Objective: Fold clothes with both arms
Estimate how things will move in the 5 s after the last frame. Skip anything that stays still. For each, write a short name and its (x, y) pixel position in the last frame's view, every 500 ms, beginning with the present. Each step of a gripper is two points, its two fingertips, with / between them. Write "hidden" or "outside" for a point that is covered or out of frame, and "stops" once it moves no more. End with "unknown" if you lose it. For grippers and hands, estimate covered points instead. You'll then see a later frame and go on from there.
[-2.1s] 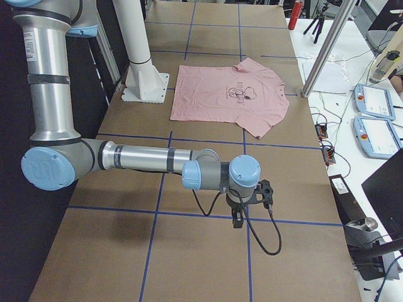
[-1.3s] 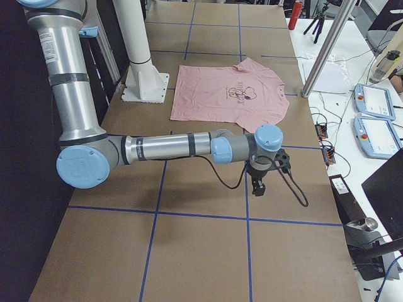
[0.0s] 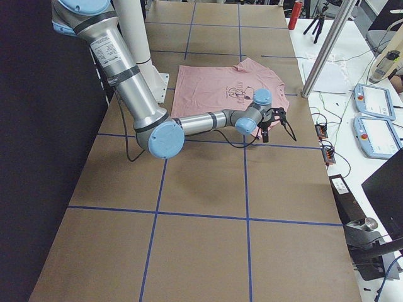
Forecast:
robot's left gripper: (246, 1)/(242, 5) (246, 1)/(243, 5) (246, 1)/(243, 5) (246, 1)/(243, 5) (246, 1)/(243, 5) (246, 1)/(243, 5) (246, 0)/(243, 5) outside/(244, 4) (248, 6)/(245, 11) (245, 30)/(245, 36) (245, 47)/(247, 54)
robot's right gripper: (263, 128)/(265, 142) (257, 128)/(260, 141) (257, 130)/(259, 141) (257, 134)/(259, 140) (259, 133)/(260, 133) (258, 111)/(258, 111) (258, 96)/(258, 96) (258, 91)/(260, 96) (256, 85)/(258, 96) (253, 86)/(254, 96) (252, 94)/(255, 105)

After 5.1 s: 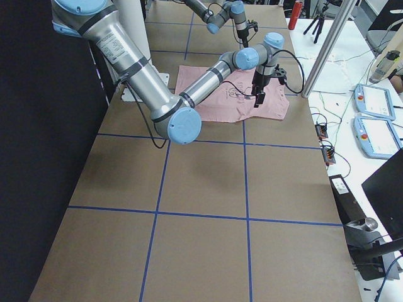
robot's left gripper: (246, 48)/(247, 55) (247, 51)/(248, 58) (246, 54)/(247, 60) (245, 55)/(246, 61) (246, 58)/(247, 62) (247, 61)/(247, 61) (253, 63)/(253, 63) (257, 74)/(257, 74) (256, 76)/(257, 78) (251, 71)/(255, 76) (238, 56)/(239, 62)
robot's right gripper: (252, 95)/(255, 106) (252, 99)/(255, 112) (252, 99)/(255, 112) (252, 100)/(255, 112) (252, 99)/(255, 112) (252, 100)/(255, 112) (252, 100)/(255, 112) (252, 102)/(255, 114) (252, 103)/(254, 116) (249, 104)/(252, 117) (230, 105)/(230, 119)

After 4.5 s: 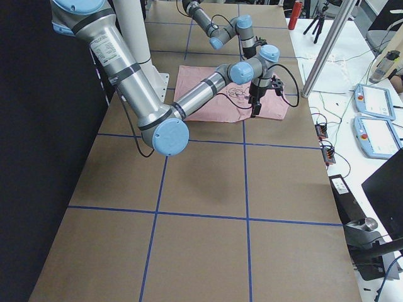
robot's left gripper: (251, 71)/(255, 76) (239, 56)/(239, 62) (231, 47)/(231, 53) (230, 46)/(229, 52) (229, 45)/(229, 52) (229, 44)/(229, 51) (229, 44)/(228, 50) (229, 44)/(228, 51) (221, 48)/(223, 53) (195, 57)/(199, 63) (181, 62)/(185, 69)
robot's right gripper: (249, 104)/(252, 117) (230, 105)/(230, 119) (200, 105)/(197, 118) (181, 108)/(178, 119) (178, 111)/(174, 122) (176, 112)/(172, 122) (174, 115)/(171, 122) (173, 117)/(173, 118) (174, 115)/(174, 116) (177, 113)/(177, 113) (178, 110)/(178, 111)

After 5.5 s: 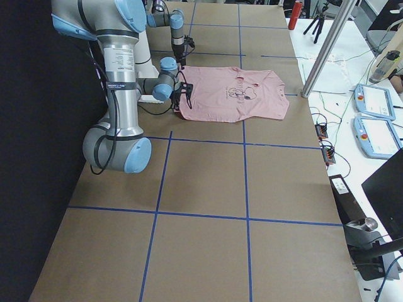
robot's left gripper: (178, 63)/(182, 69) (178, 63)/(183, 69) (179, 64)/(183, 69) (181, 67)/(181, 67) (181, 64)/(181, 64) (180, 57)/(180, 57) (172, 47)/(172, 47) (175, 46)/(175, 46) (200, 48)/(200, 48) (229, 48)/(229, 48) (245, 55)/(245, 55)
robot's right gripper: (178, 110)/(178, 110) (178, 109)/(178, 110) (178, 110)/(178, 110) (178, 110)/(178, 110) (179, 109)/(179, 110) (174, 104)/(174, 104) (158, 94)/(158, 95) (172, 95)/(172, 95) (209, 98)/(209, 98) (239, 105)/(239, 105) (255, 108)/(255, 109)

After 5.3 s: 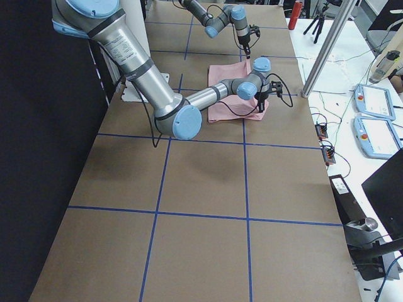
robot's left gripper: (248, 59)/(248, 59) (251, 63)/(251, 63) (252, 64)/(252, 65) (252, 64)/(252, 65) (252, 62)/(254, 66) (248, 56)/(251, 62) (245, 53)/(249, 58) (243, 53)/(246, 58) stops
robot's right gripper: (260, 112)/(260, 112) (262, 114)/(262, 114) (264, 115)/(264, 115) (264, 114)/(264, 114) (262, 111)/(263, 119) (245, 110)/(244, 123) (228, 110)/(225, 123) (221, 113)/(218, 125) (218, 112)/(215, 124) (213, 116)/(212, 121) (209, 121)/(209, 121)

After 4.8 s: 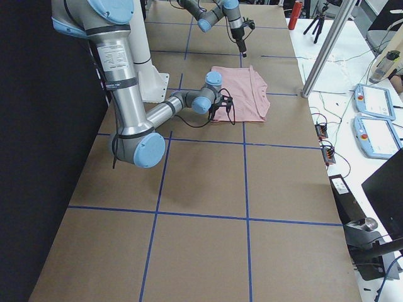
pink T-shirt: (239, 94) (224, 100) (210, 106) (195, 112) stops
robot's left gripper: (241, 53)/(244, 58) (241, 52)/(244, 57) (239, 53)/(242, 58) (236, 56)/(239, 61) (214, 68)/(220, 73) (191, 73)/(198, 80) (189, 76)/(196, 82) (191, 76)/(197, 83) (193, 77)/(199, 82) (194, 77)/(199, 83) (197, 81)/(197, 81)
robot's right gripper: (212, 120)/(212, 120) (200, 121)/(200, 121) (166, 122)/(166, 122) (145, 117)/(145, 121) (166, 104)/(163, 117) (182, 100)/(179, 113) (185, 100)/(181, 113) stops

